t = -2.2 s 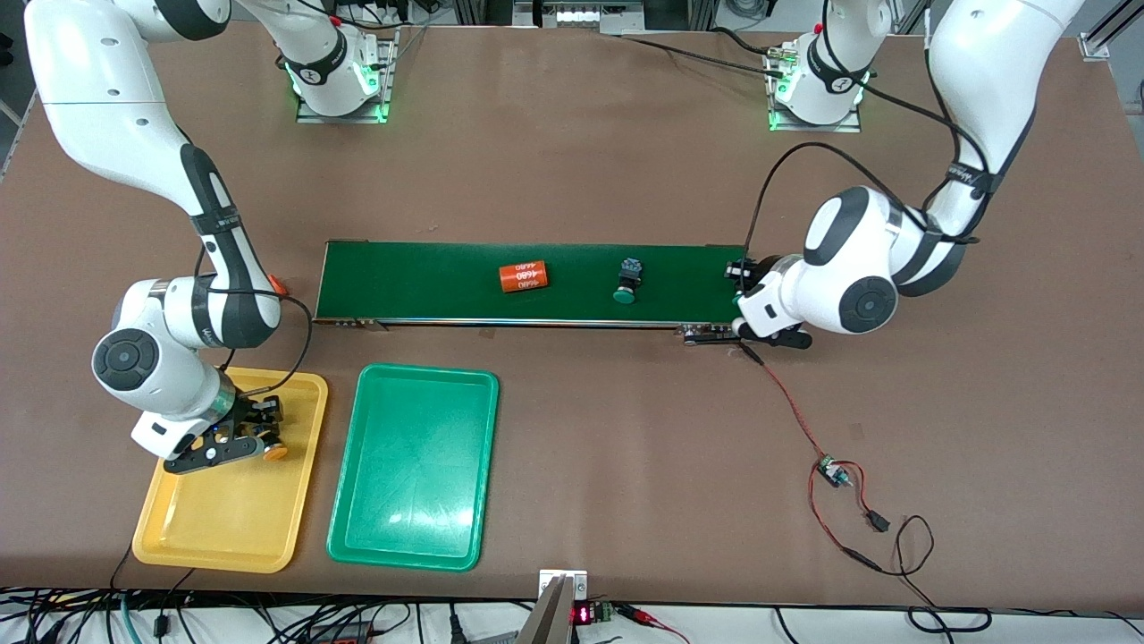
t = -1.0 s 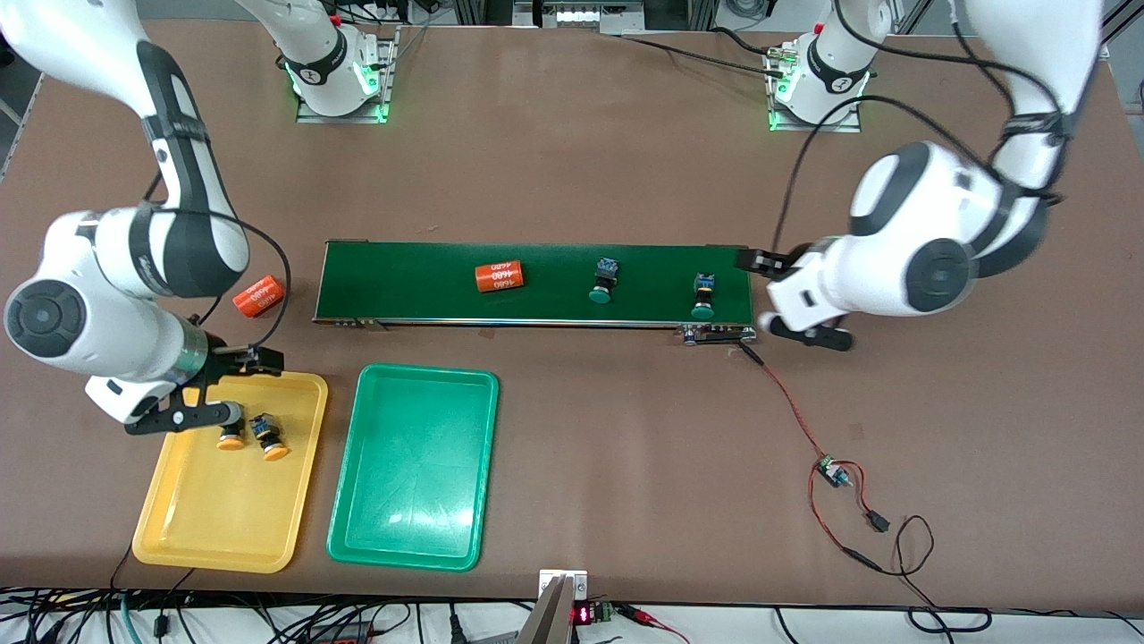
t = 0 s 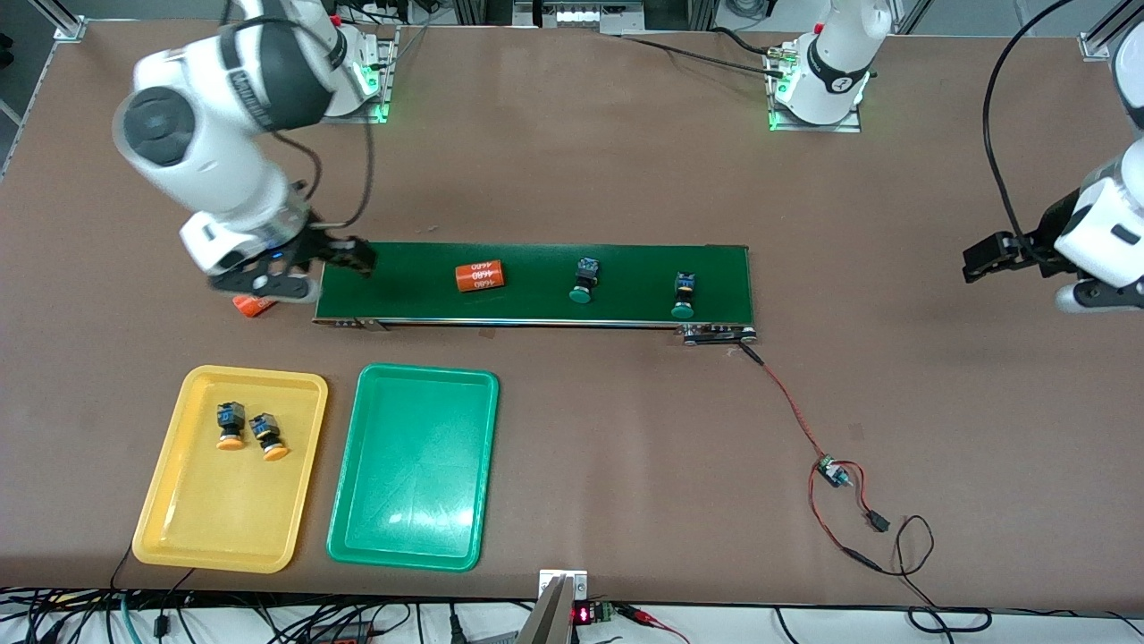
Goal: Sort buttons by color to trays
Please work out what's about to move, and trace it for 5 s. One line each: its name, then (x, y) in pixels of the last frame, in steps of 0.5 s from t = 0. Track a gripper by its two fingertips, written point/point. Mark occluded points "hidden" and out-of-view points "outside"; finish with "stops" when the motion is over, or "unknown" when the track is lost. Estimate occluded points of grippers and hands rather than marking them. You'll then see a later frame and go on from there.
orange cylinder: (479, 276) (469, 276) (459, 276) (448, 276) (438, 276) (428, 276) (417, 276) (407, 276) (396, 276) (384, 276) (373, 276)
green push button: (584, 281) (575, 281) (564, 279) (554, 279) (543, 279) (533, 279) (523, 279) (513, 279) (501, 279) (489, 280) (478, 282)
green push button: (683, 295) (673, 295) (663, 295) (652, 295) (642, 295) (631, 295) (621, 295) (611, 295) (600, 295) (588, 294) (577, 293)
robot's left gripper: (967, 276)/(1038, 271) (991, 267)/(1059, 262) (999, 244)/(1071, 244) (990, 244)/(1068, 244) (992, 243)/(1069, 243) (991, 239)/(1068, 239) stops
robot's right gripper: (316, 266)/(371, 272) (385, 248)/(437, 255) (405, 243)/(457, 248) (424, 252)/(475, 256) (428, 258)/(479, 262) (452, 263)/(502, 267) (470, 268)/(519, 272) (471, 269)/(519, 275) (472, 271)/(519, 277) (453, 285)/(498, 292) (465, 290)/(489, 294)

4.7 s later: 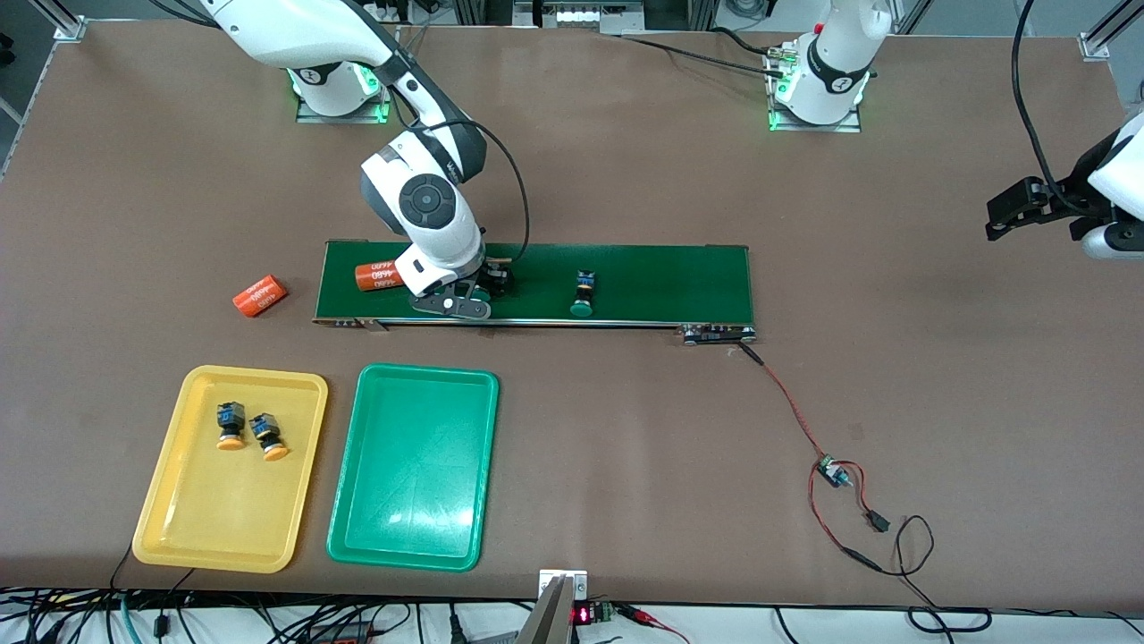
orange cylinder: (379, 276) (369, 276) (357, 274) (349, 274) hidden (317, 274) (302, 276) (302, 311) (303, 344) (308, 347) (311, 349)
orange cylinder: (259, 295) (259, 295) (259, 295) (259, 295) hidden (259, 295) (259, 295) (248, 283) (237, 272) stops
green push button: (484, 281) (474, 283) hidden hidden hidden hidden (393, 440) stops
green push button: (583, 293) (572, 293) (560, 293) (547, 293) (537, 293) (525, 293) (513, 293) (502, 293) (491, 293) (481, 293) (471, 293)
robot's right gripper: (455, 286)/(497, 292) (468, 294)/(484, 296) (446, 306)/(463, 308) (365, 378)/(385, 378) (365, 432)/(383, 430) (366, 440)/(394, 436) (366, 435)/(414, 429) (362, 376)/(416, 375) (374, 310)/(428, 310) (399, 269)/(451, 274) (405, 265)/(454, 273)

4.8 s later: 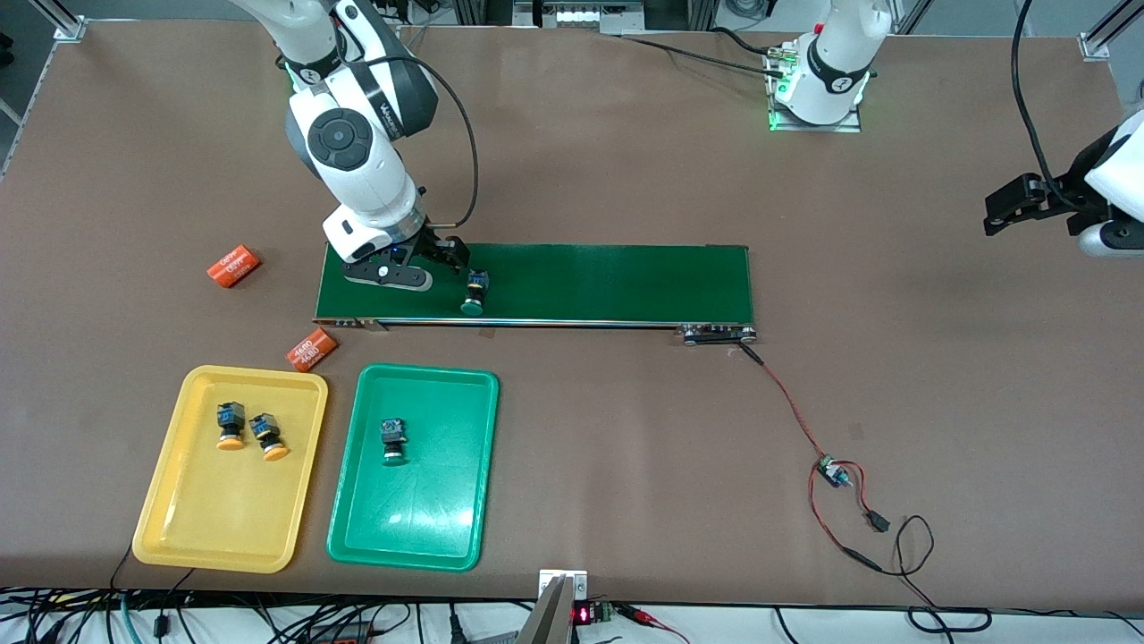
green push button: (475, 293) (464, 293) (453, 293) (441, 293) (431, 293) (418, 301) (406, 342) (425, 405) (430, 421) (431, 426) (433, 431)
robot's right gripper: (404, 264)/(454, 271) (411, 272)/(459, 279) (414, 276)/(463, 279) (419, 281)/(467, 282) (426, 290)/(452, 290) (419, 299)/(436, 300) (388, 343)/(408, 342) (422, 418)/(440, 417) (428, 428)/(445, 427) (406, 433)/(451, 431) (355, 416)/(408, 416)

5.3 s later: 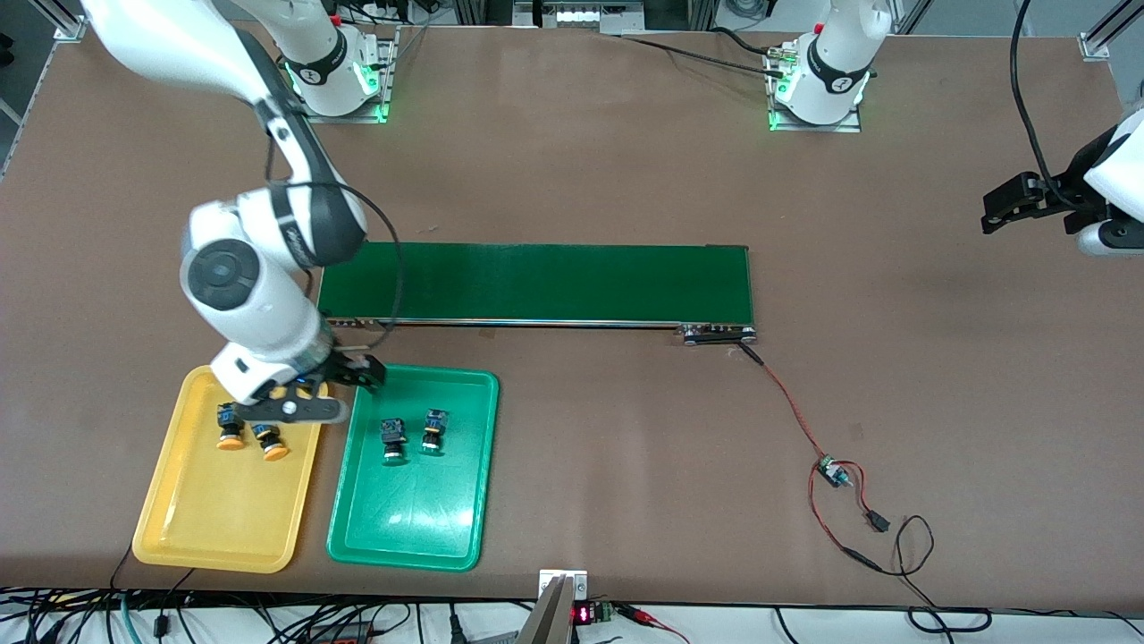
robot's right gripper: (307, 387)/(365, 387) (206, 314)/(271, 317) (135, 227)/(207, 233) (129, 200)/(201, 203) (137, 214)/(205, 217) (123, 228)/(191, 232) (76, 233)/(137, 244) (73, 235)/(139, 242) (80, 235)/(146, 241) (98, 237)/(165, 240) (111, 238)/(178, 239)

